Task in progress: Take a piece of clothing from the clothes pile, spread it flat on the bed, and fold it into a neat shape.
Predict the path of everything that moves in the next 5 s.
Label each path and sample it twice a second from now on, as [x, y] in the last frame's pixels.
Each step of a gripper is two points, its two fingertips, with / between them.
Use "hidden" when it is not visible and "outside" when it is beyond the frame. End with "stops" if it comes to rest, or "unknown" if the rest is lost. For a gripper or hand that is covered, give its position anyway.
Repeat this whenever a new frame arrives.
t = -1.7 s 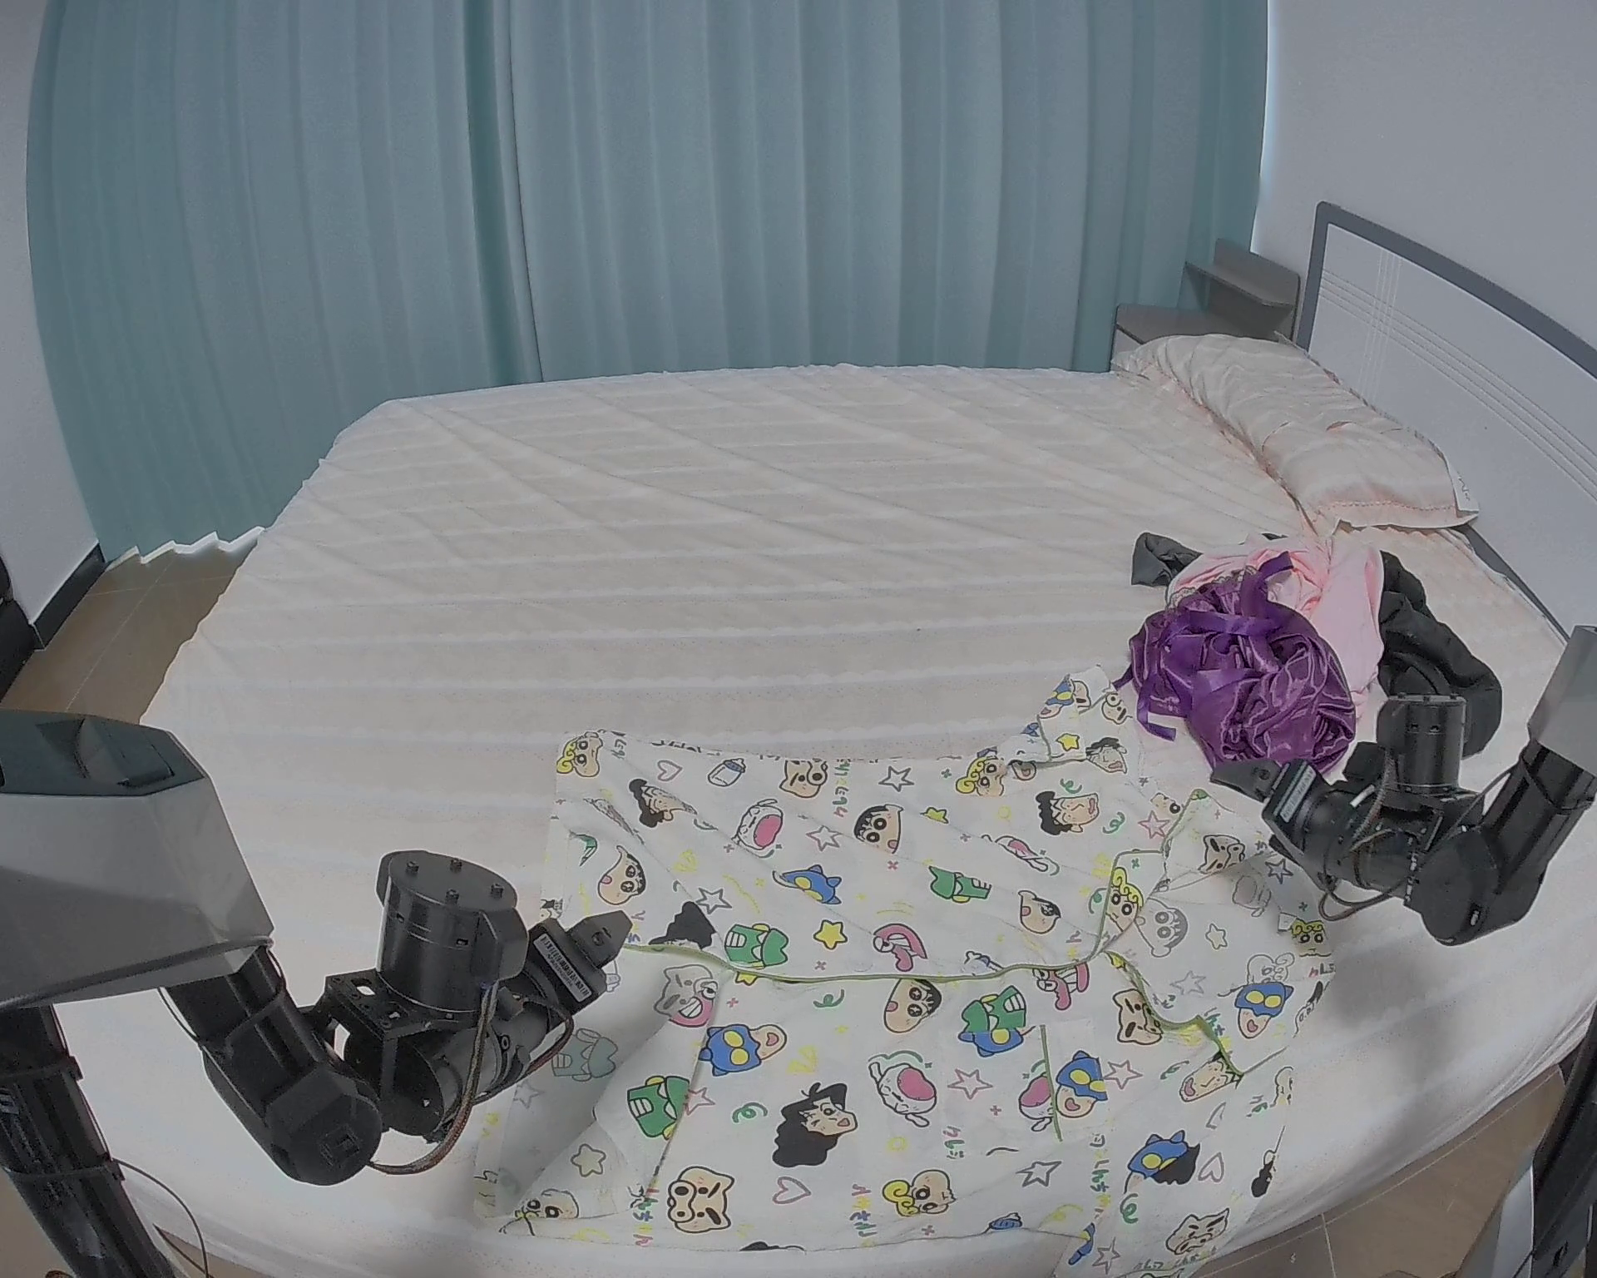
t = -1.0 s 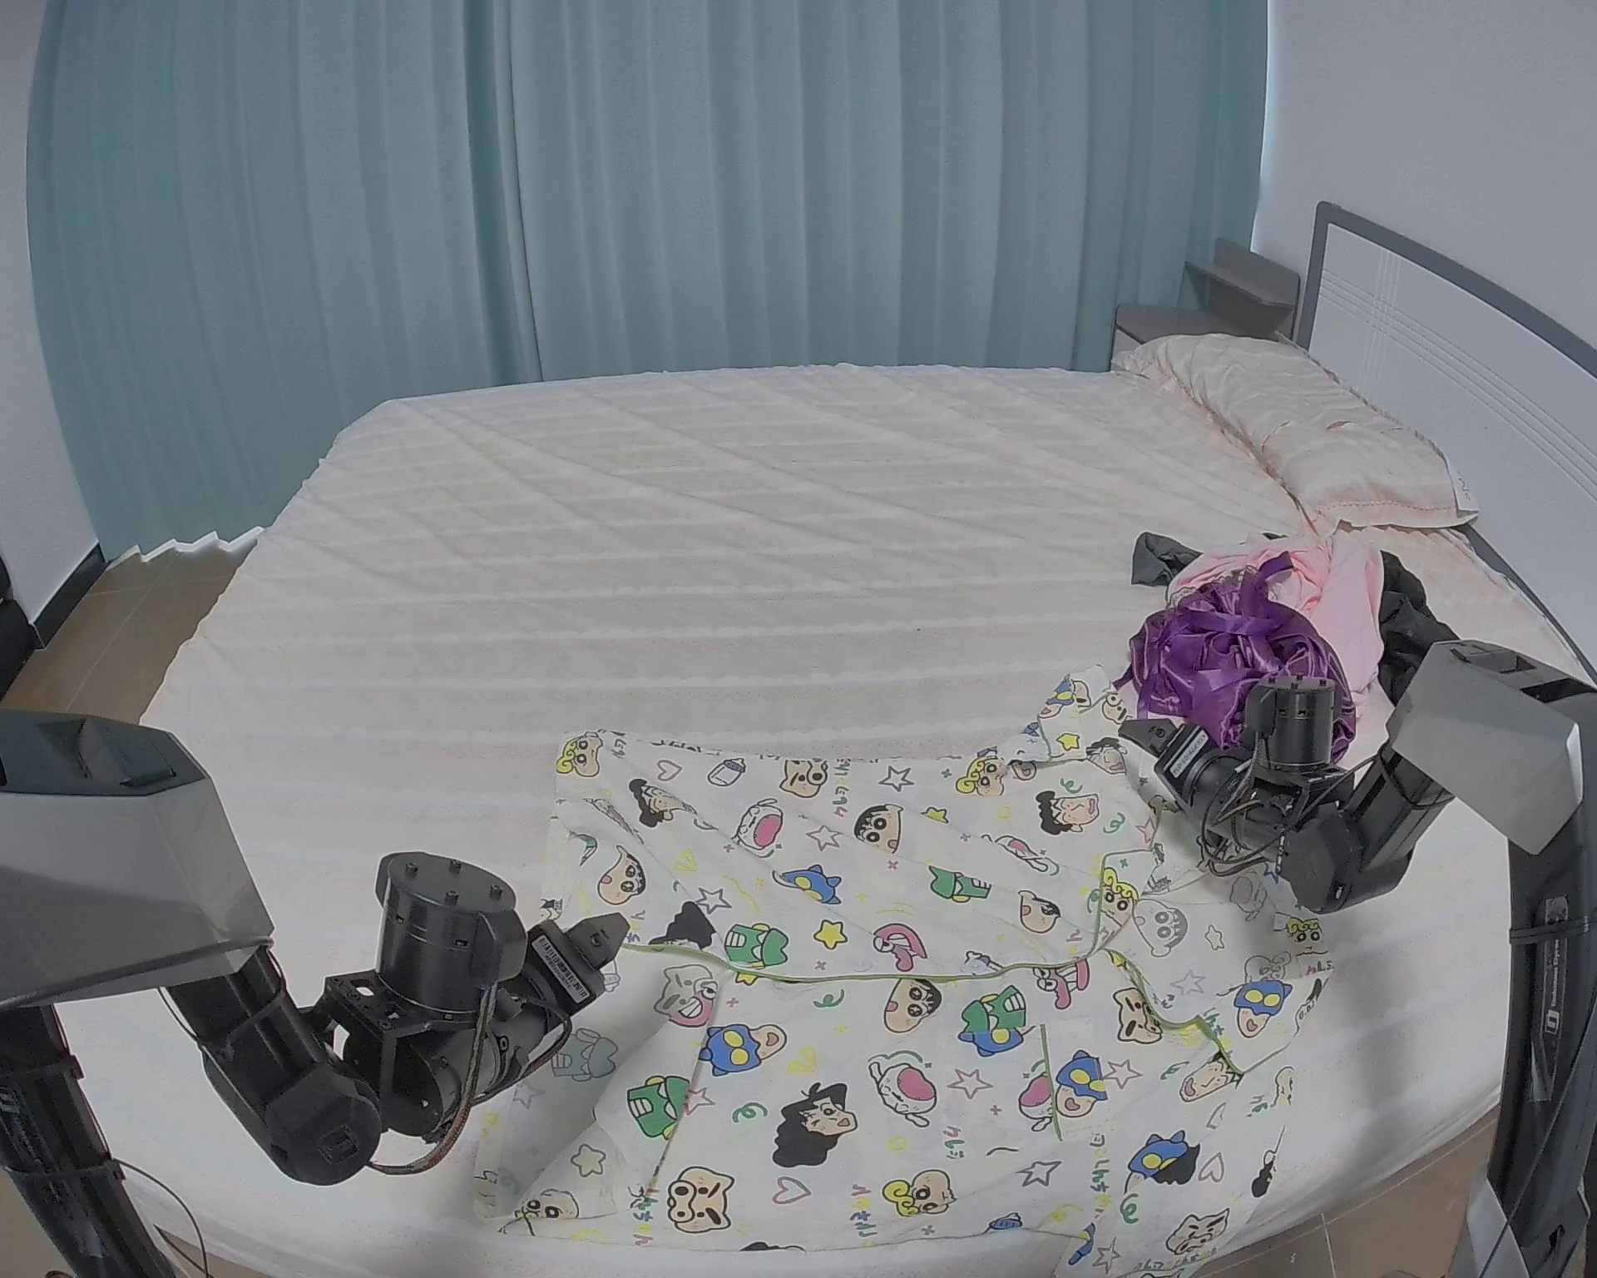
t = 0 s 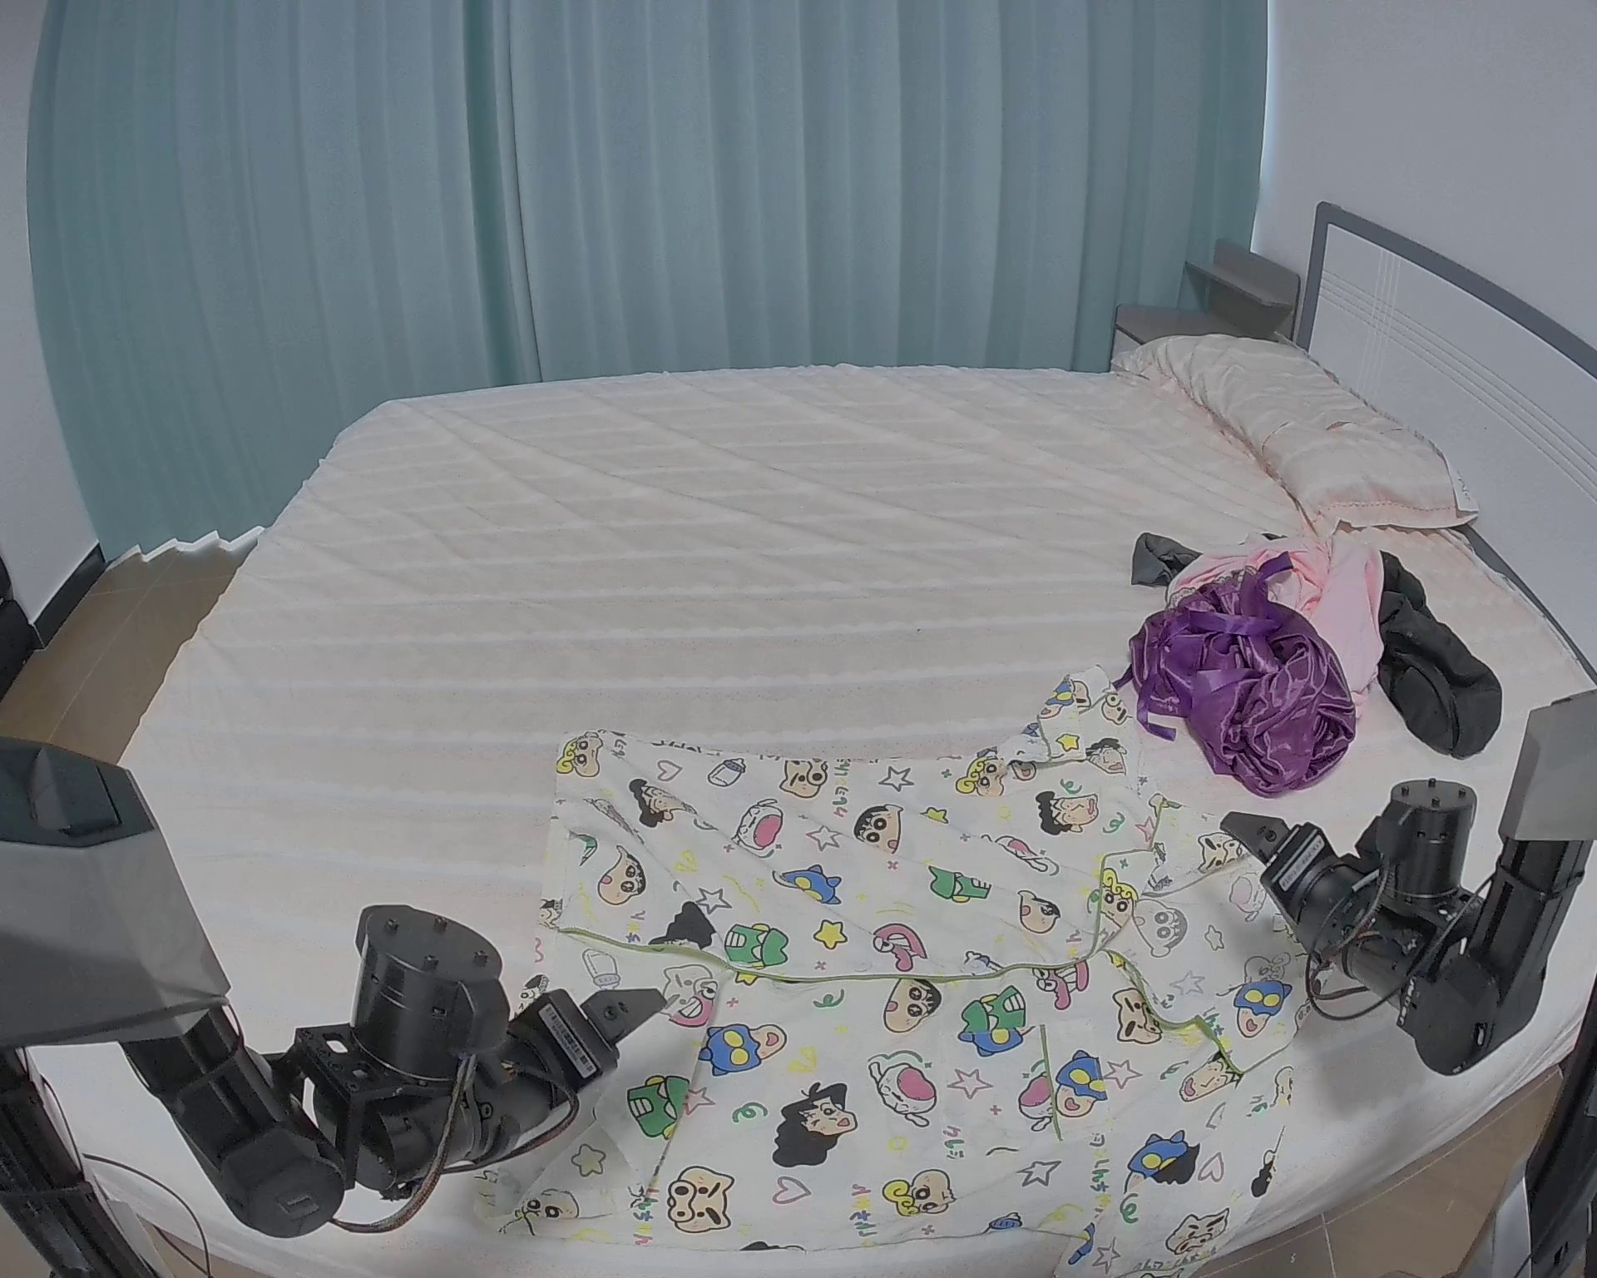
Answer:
robot's left gripper: [561, 1069]/[654, 998] [597, 1141]/[696, 1078] [593, 1119]/[685, 1048] [610, 1090]/[644, 1064] [600, 1038]/[605, 1035] [540, 979]/[544, 975] [520, 987]/[525, 982] [469, 970]/[542, 896] [549, 891]/[622, 814] [560, 931]/[638, 866] [559, 946]/[641, 884]
robot's right gripper: [1228, 821]/[1278, 895] [1238, 861]/[1288, 934] [1232, 867]/[1284, 940] [1232, 869]/[1283, 941] [1232, 868]/[1283, 940] [1232, 869]/[1283, 941] [1231, 871]/[1282, 943] [1231, 869]/[1283, 942] [1220, 875]/[1273, 946] [1200, 886]/[1256, 954] [1198, 888]/[1254, 956]

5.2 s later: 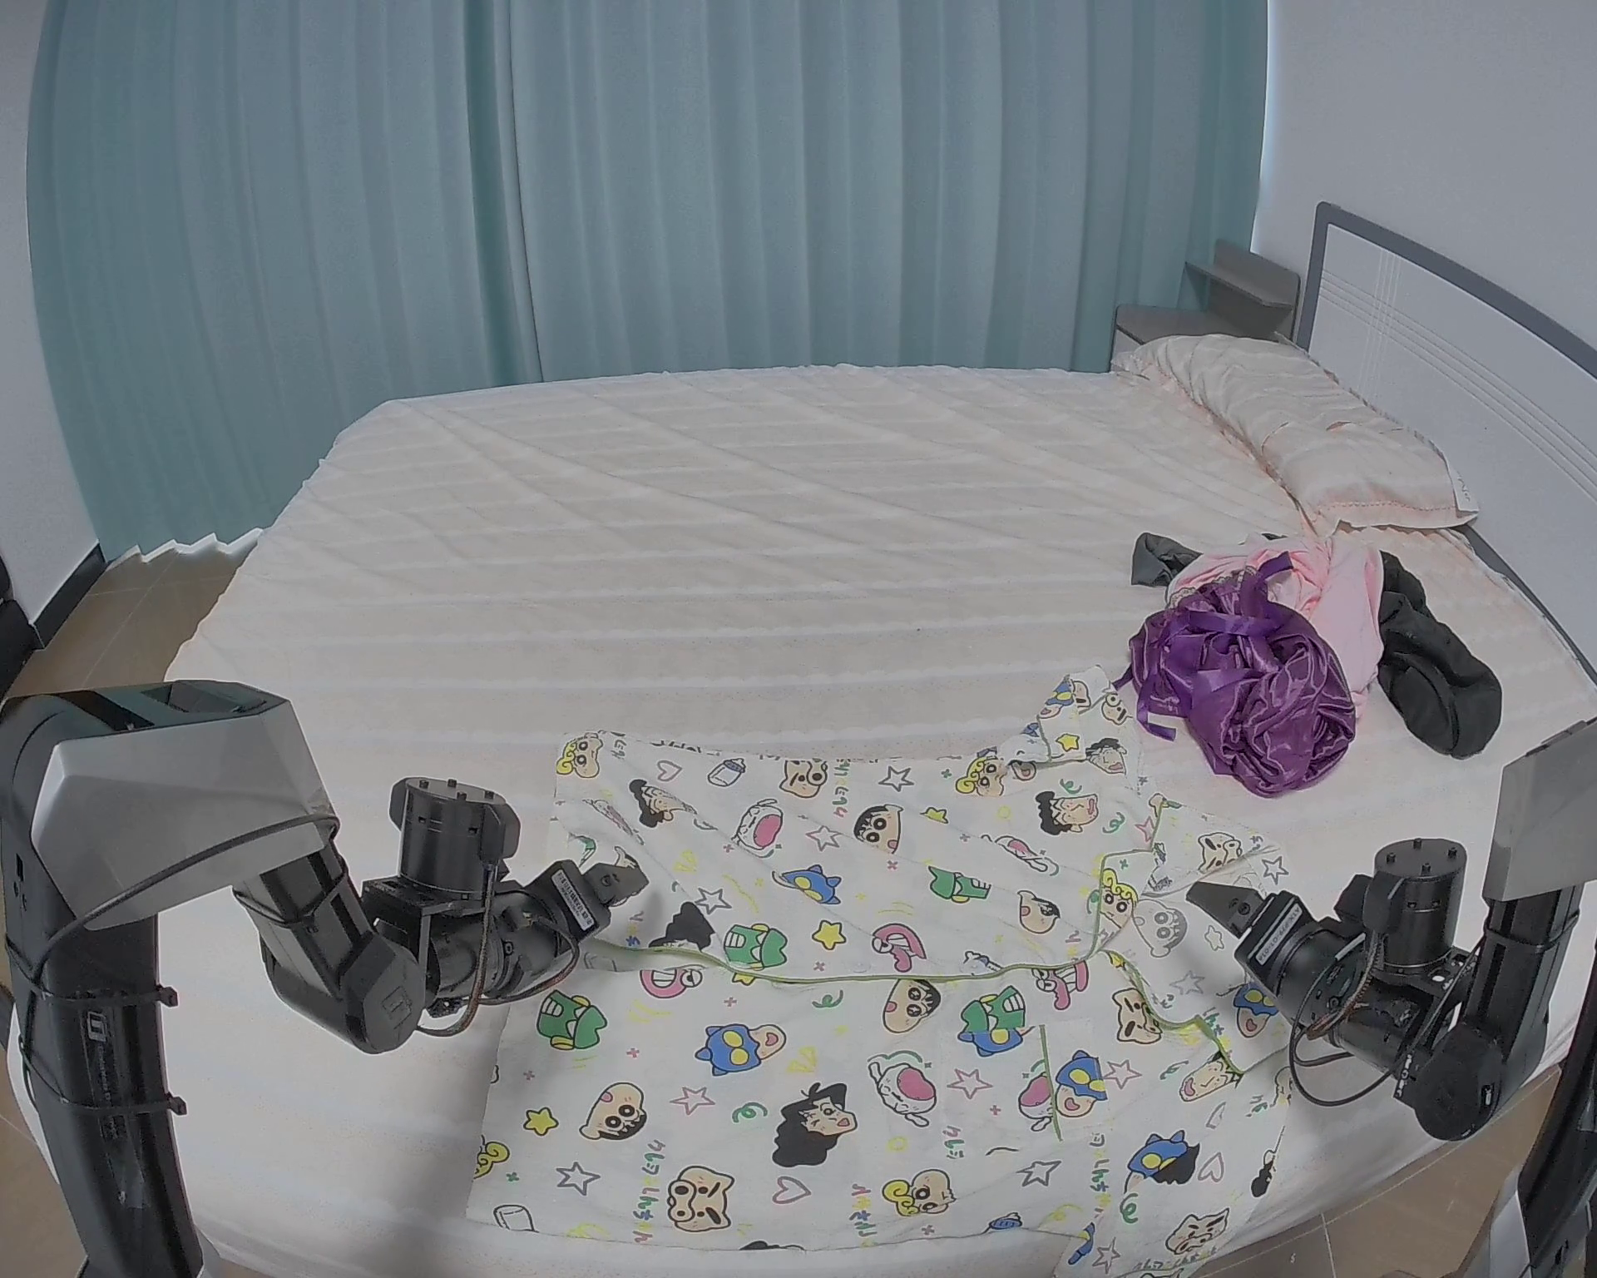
white cartoon-print pajama shirt: [923, 1001] [921, 1001] [920, 1001] [918, 1001] [918, 1001] [918, 1001] [918, 1001] [896, 1003] [856, 1016] stops
robot's left gripper: [559, 942]/[640, 881] [570, 930]/[574, 927] [551, 933]/[557, 930] [540, 970]/[546, 968] [532, 978]/[557, 967] [474, 957]/[579, 905] [473, 997]/[568, 927] [502, 1003]/[598, 929] [510, 1003]/[600, 923] [499, 1001]/[574, 913] [494, 1006]/[570, 920]
robot's right gripper: [1196, 891]/[1253, 958] [1195, 895]/[1252, 963] [1196, 896]/[1253, 963] [1197, 897]/[1253, 964] [1196, 897]/[1253, 964] [1204, 877]/[1259, 946] [1171, 828]/[1228, 898] [1128, 773]/[1190, 846] [1045, 696]/[1113, 772] [953, 697]/[1028, 768] [948, 728]/[1021, 794]

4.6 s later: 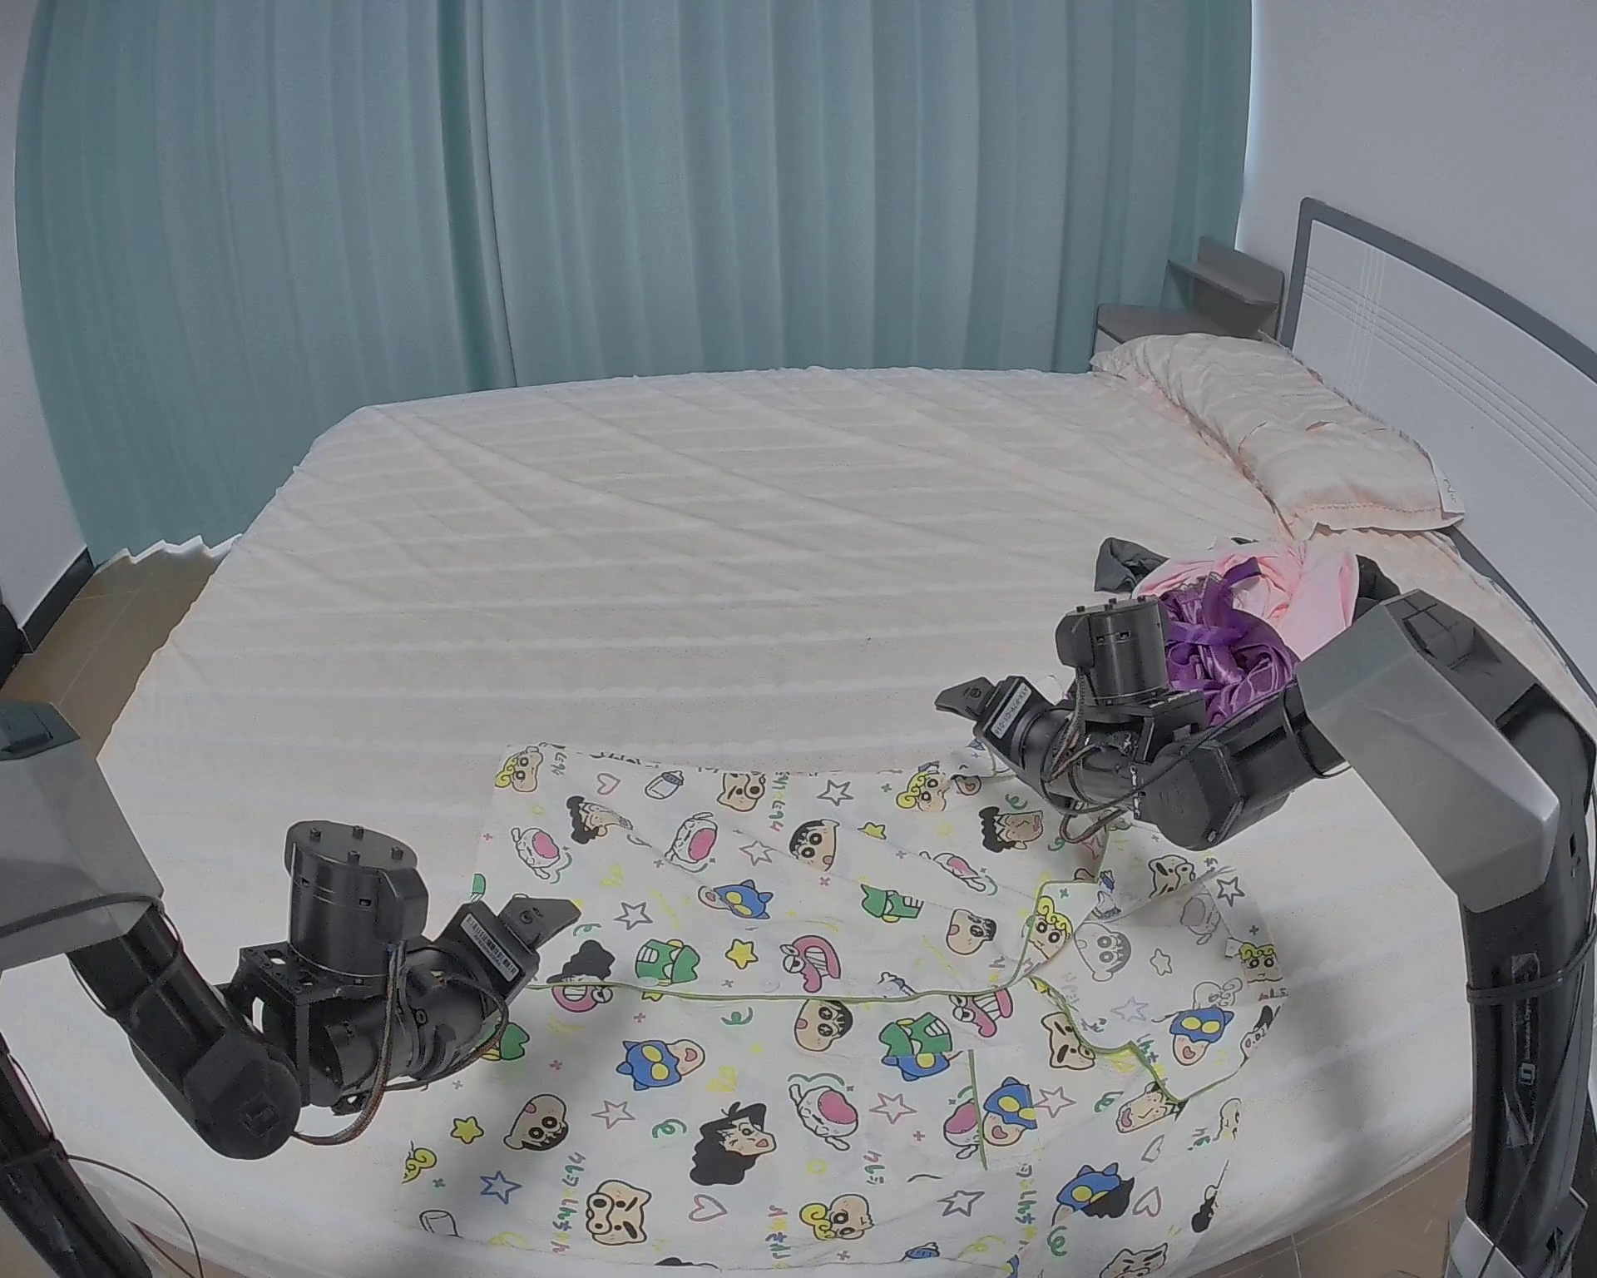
white cartoon-print pajama shirt: [848, 1018] [848, 1018] [848, 1016] [848, 1015] [848, 1014] [848, 1013] [848, 1010] [848, 1008] [850, 1001] [856, 964] [862, 926]
robot's left gripper: [497, 1003]/[572, 914] [494, 1007]/[570, 920] [493, 1009]/[569, 923] [492, 1009]/[567, 922] [493, 1010]/[569, 924] [494, 1010]/[571, 924] [496, 1011]/[572, 925] [496, 1011]/[573, 925] [496, 1014]/[573, 929] [491, 1021]/[568, 935] [459, 1088]/[538, 1010]
robot's right gripper: [949, 701]/[1024, 770] [946, 727]/[1018, 793] [926, 647]/[992, 719] [945, 585]/[1011, 652] [1030, 670]/[1105, 718] [1033, 718]/[1093, 751] [1064, 676]/[1068, 678] [1058, 674]/[1077, 685] [1050, 678]/[1127, 721] [1114, 771]/[1199, 815] [1194, 916]/[1267, 973]

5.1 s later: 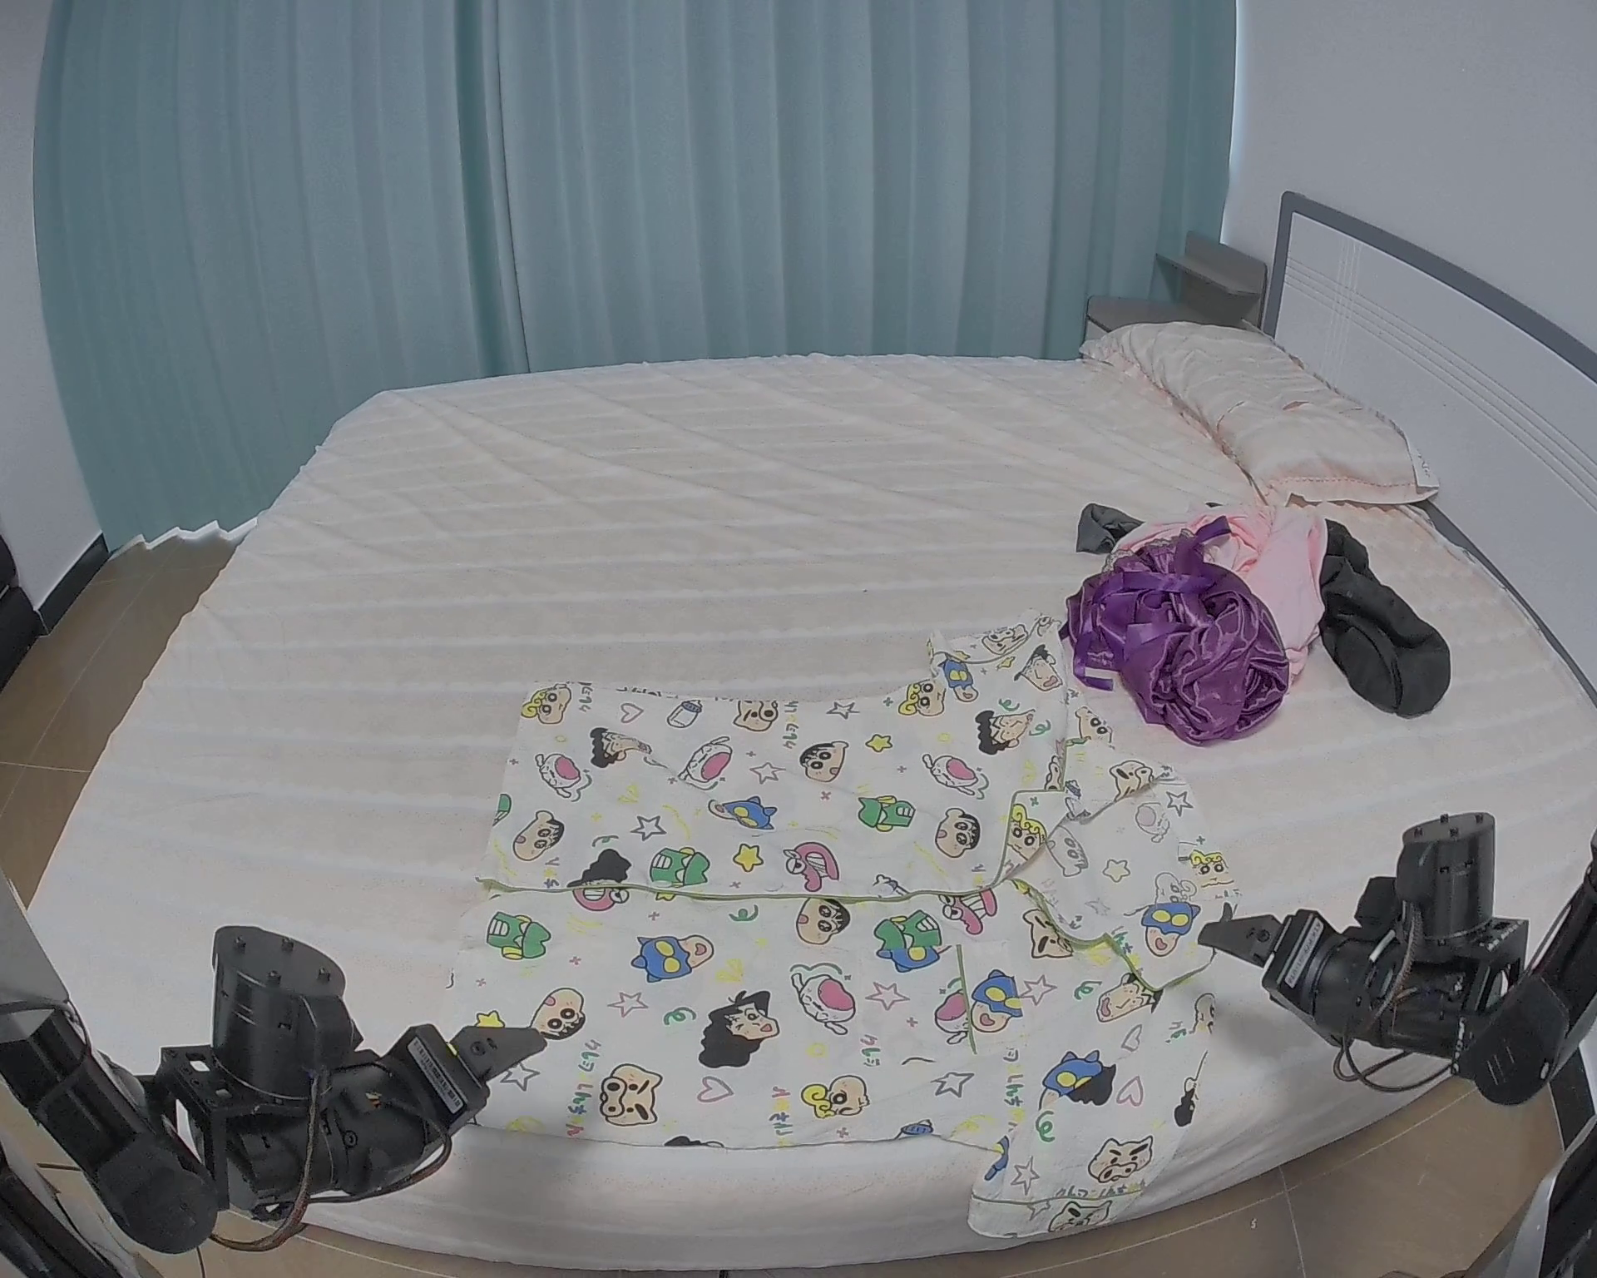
robot's left gripper: [456, 1111]/[536, 1036] [445, 1139]/[524, 1066] [438, 1119]/[512, 1041] [422, 1094]/[474, 1034] [427, 1094]/[432, 1090] [434, 1132]/[440, 1128] [442, 1105]/[448, 1102] [445, 1108]/[451, 1105] stops
robot's right gripper: [1204, 930]/[1273, 988] [1197, 986]/[1264, 1039] [1195, 990]/[1263, 1041] [1191, 992]/[1259, 1043] [1191, 991]/[1260, 1042] [1191, 996]/[1261, 1045] [1169, 1020]/[1254, 1038] [1119, 1007]/[1205, 1017] [1171, 943]/[1176, 944] [1158, 877]/[1175, 882] [1170, 906]/[1250, 930]

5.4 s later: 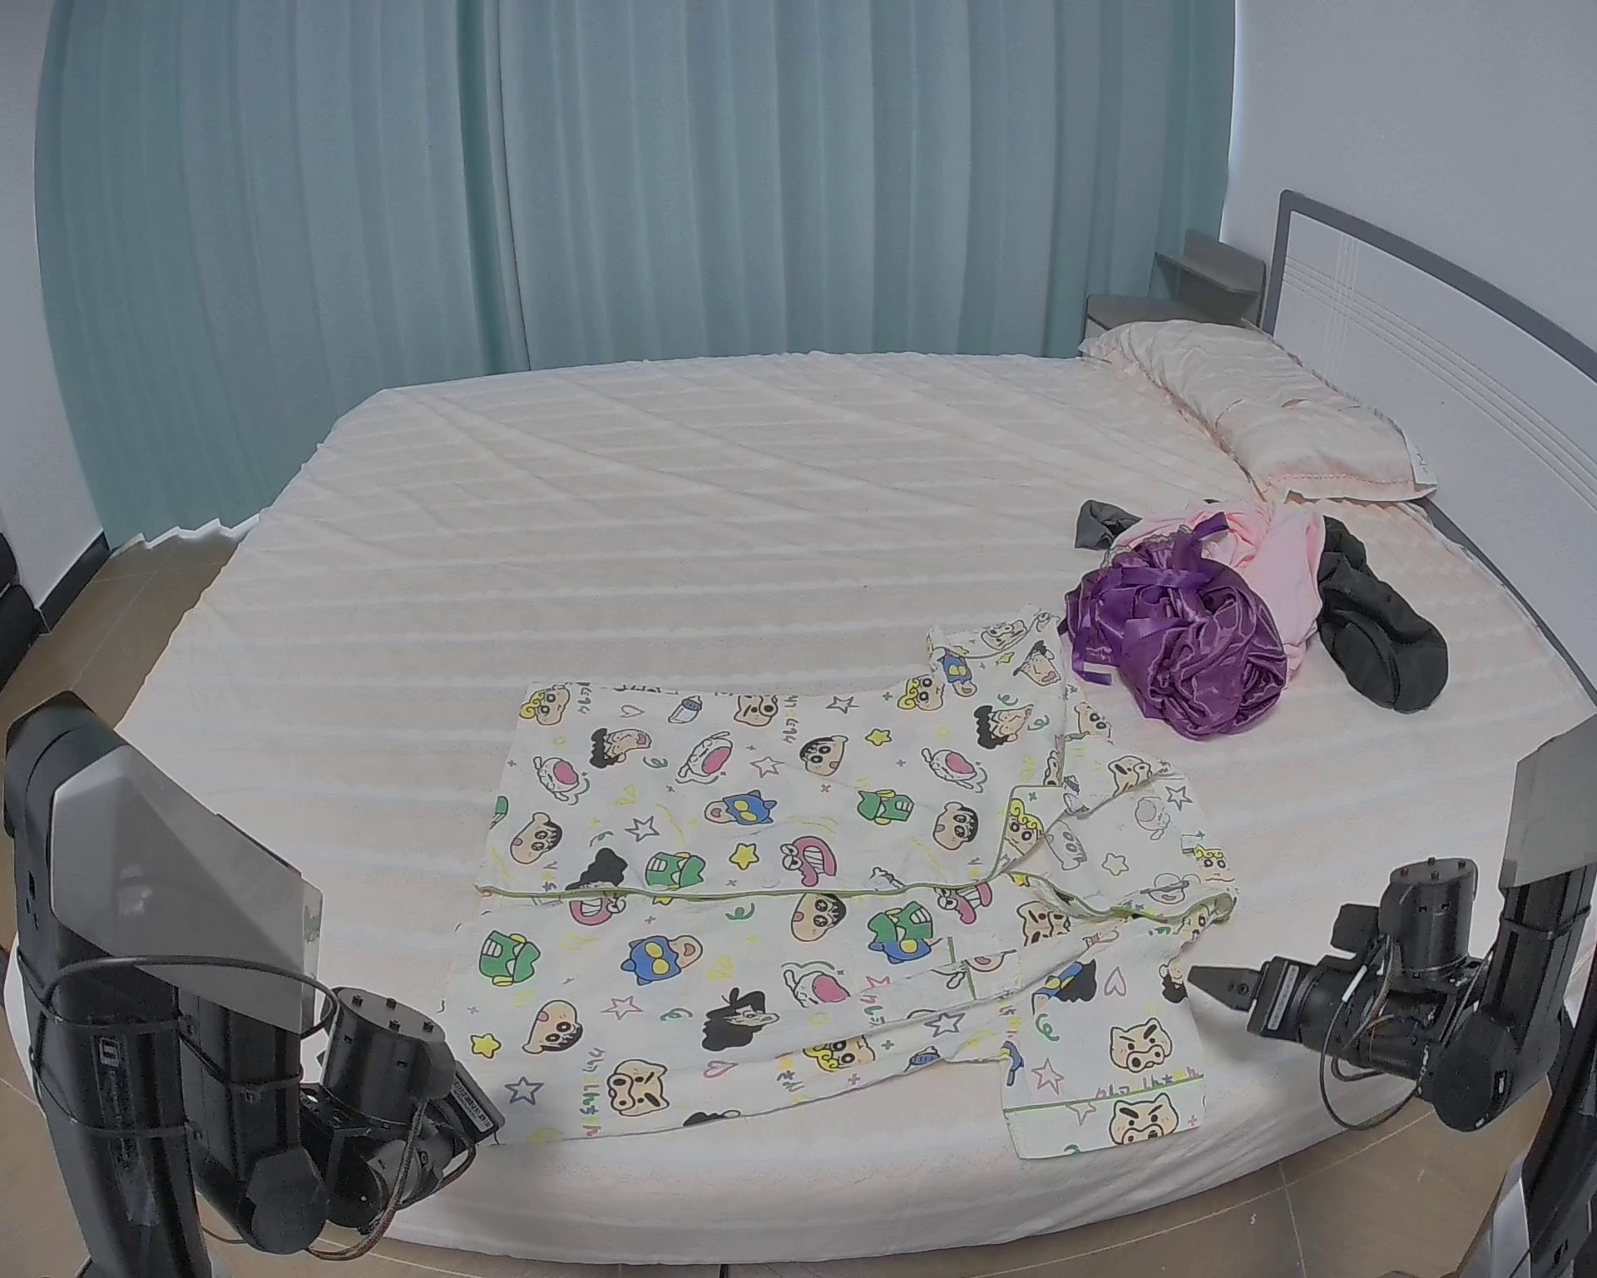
white cartoon-print pajama shirt: [853, 894] [853, 894] [853, 894] [856, 899] [863, 911] [866, 925] [866, 947] [865, 955] [864, 952] [860, 943] [856, 902]
robot's left gripper: [458, 1105]/[463, 1102] [460, 1102]/[465, 1098] [460, 1101]/[466, 1098] [459, 1100]/[465, 1097] [441, 1070]/[447, 1066] [437, 1140]/[444, 1139] [448, 1175]/[456, 1175] [440, 1208]/[448, 1208] [442, 1175]/[450, 1174] [459, 1071]/[466, 1068] [458, 973]/[464, 969]
robot's right gripper: [1196, 966]/[1275, 985] [1142, 1071]/[1229, 1070] [1116, 1108]/[1203, 1100] [1163, 1103]/[1169, 1102] [1217, 1136]/[1222, 1135] [1266, 1149]/[1272, 1148] [1284, 1163]/[1290, 1161] [1291, 1188]/[1297, 1186] [1287, 1150]/[1293, 1149] [1271, 1057]/[1277, 1057] [1230, 902]/[1236, 904]

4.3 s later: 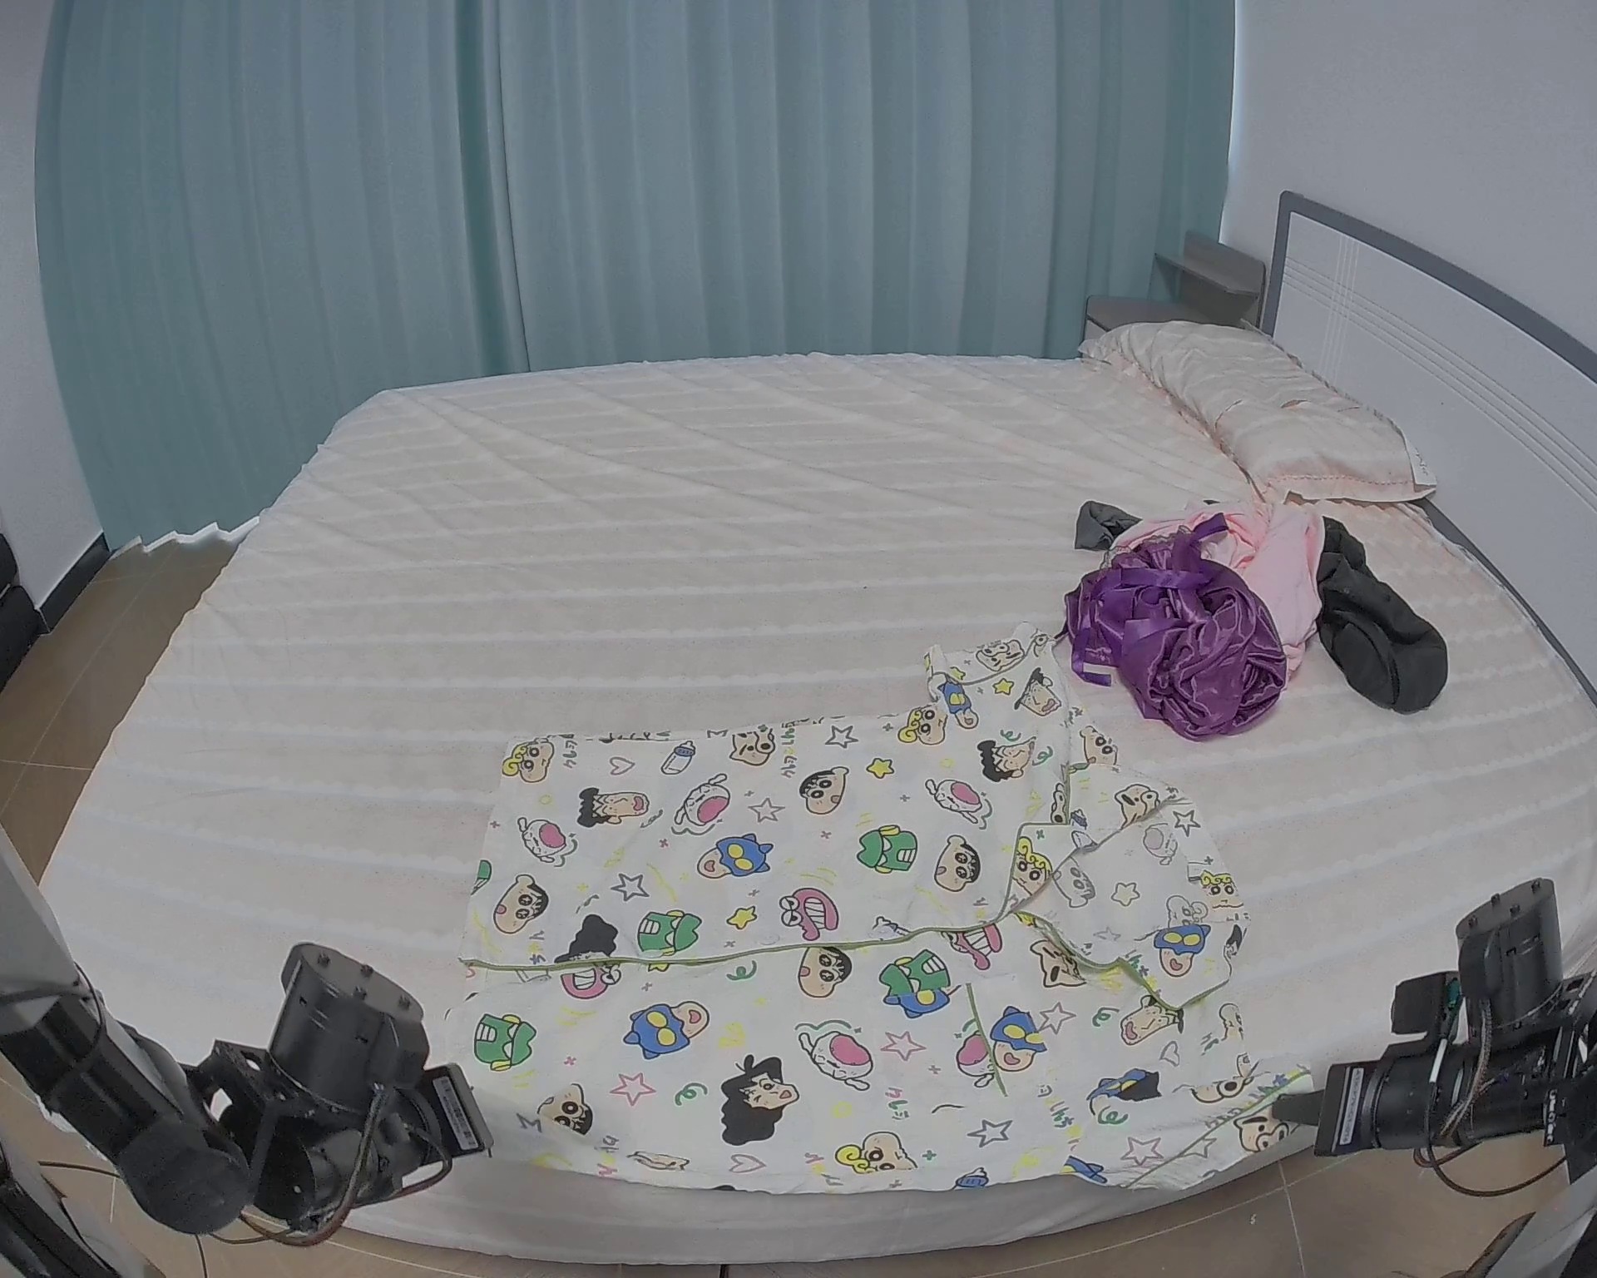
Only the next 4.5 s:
white cartoon-print pajama shirt: [863, 951] [856, 911] [856, 889] [856, 883] stops
robot's left gripper: [446, 1106]/[453, 1104] [456, 1015]/[462, 1011] [476, 928]/[481, 923] [472, 899]/[476, 893] [479, 906]/[484, 898] [451, 965]/[509, 868] [456, 992]/[515, 891] stops
robot's right gripper: [1279, 1108]/[1285, 1107] [1249, 956]/[1255, 958] [1214, 875]/[1219, 879] [1199, 848]/[1204, 852] [1196, 829]/[1200, 833] [1180, 777]/[1236, 860] [1168, 801]/[1218, 898] [1134, 801]/[1194, 888] [1113, 819]/[1177, 896] [1154, 864]/[1157, 868]

